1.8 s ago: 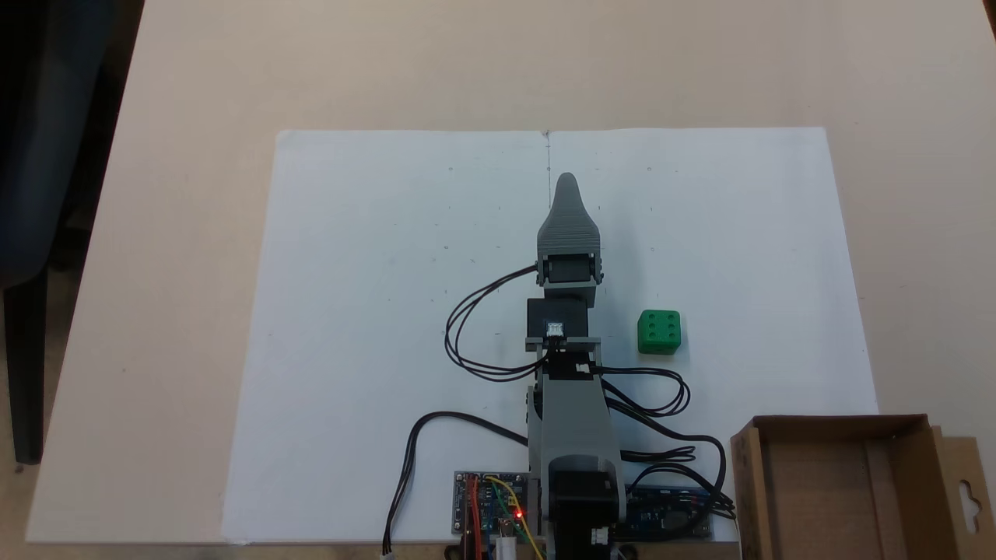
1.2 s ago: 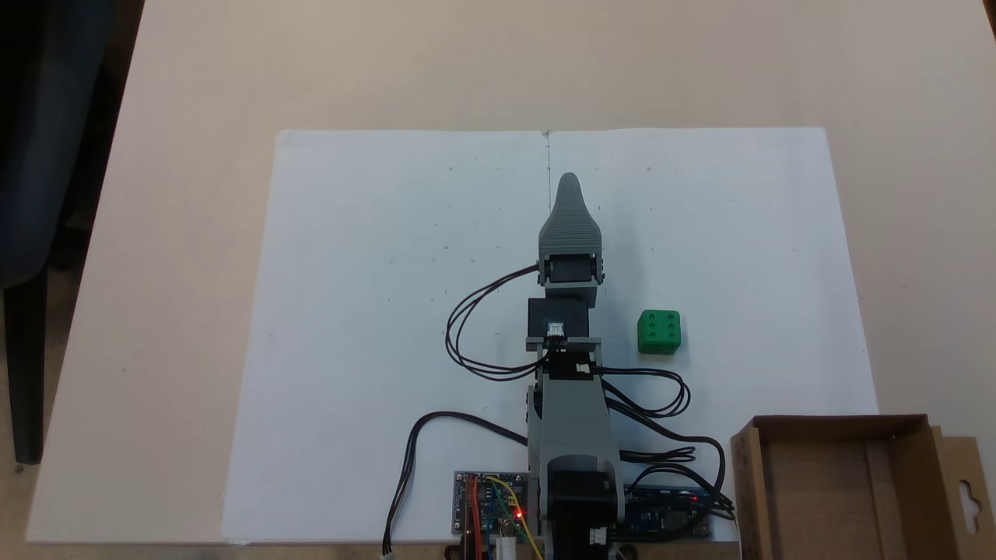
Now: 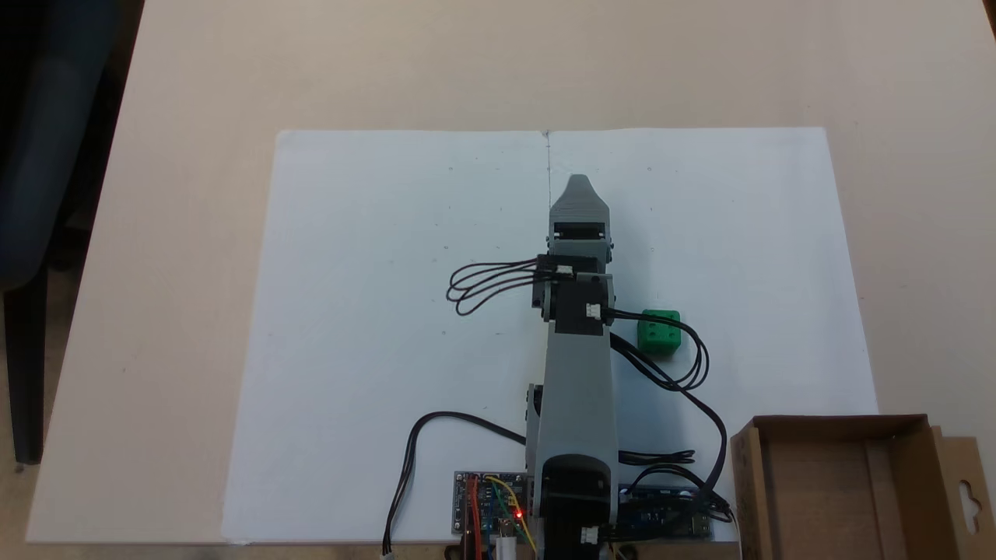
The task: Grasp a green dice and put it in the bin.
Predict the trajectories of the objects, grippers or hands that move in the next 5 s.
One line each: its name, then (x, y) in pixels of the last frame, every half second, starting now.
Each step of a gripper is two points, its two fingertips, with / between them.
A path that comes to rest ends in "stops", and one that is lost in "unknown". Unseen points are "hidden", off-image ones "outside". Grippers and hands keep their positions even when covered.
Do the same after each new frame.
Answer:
gray robot gripper: (579, 176)/(577, 193) (603, 206)/(600, 222) (627, 237)/(623, 252) (647, 270)/(641, 284) (661, 306)/(652, 320) (670, 307)/(648, 338) (678, 304)/(647, 344) (685, 303)/(647, 345) (685, 306)/(646, 348) (680, 310)/(646, 347) (672, 319)/(646, 345)

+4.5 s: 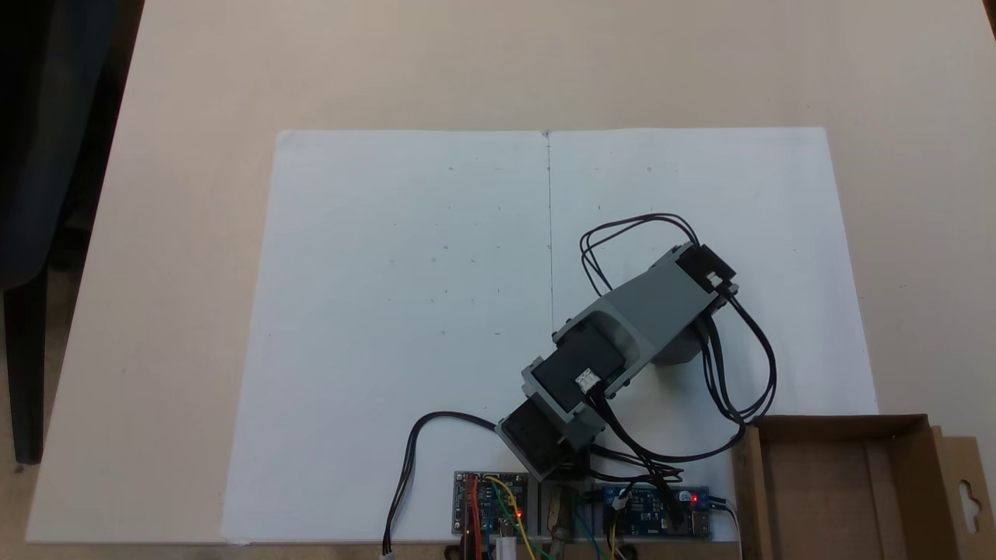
gray robot gripper: (680, 310)/(646, 347) (672, 319)/(646, 345) (672, 319)/(646, 345) (673, 317)/(647, 343) (694, 297)/(667, 323) (804, 282)/(772, 304) (894, 364)/(856, 371) (890, 451)/(852, 446) (898, 489)/(847, 476) (931, 501)/(857, 479) (980, 317)/(923, 330)

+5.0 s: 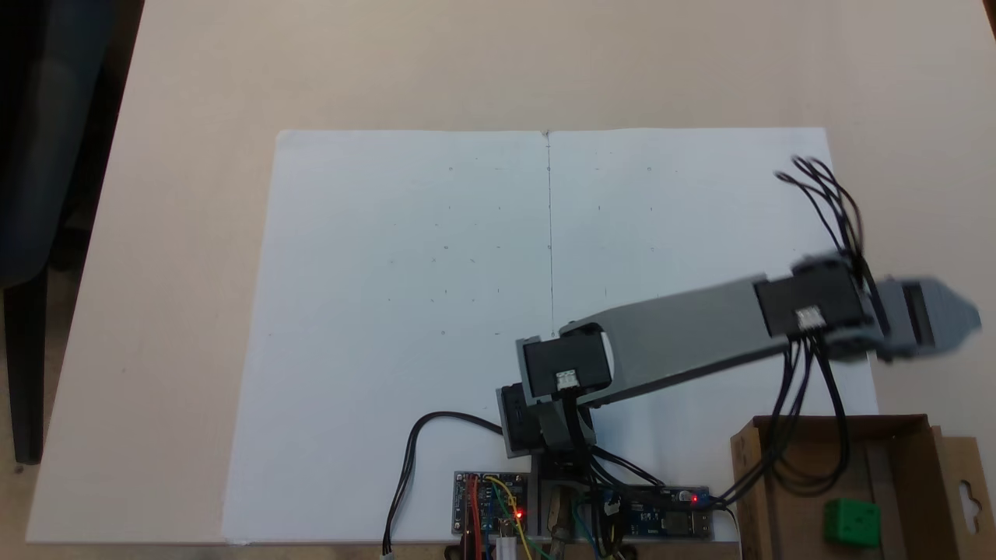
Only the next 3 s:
gray robot gripper: (980, 317)/(923, 330) (833, 124)/(803, 159) (750, 134)/(729, 163) (667, 143)/(656, 168) (584, 152)/(582, 173) (565, 190)/(565, 208) (568, 173)/(568, 191)

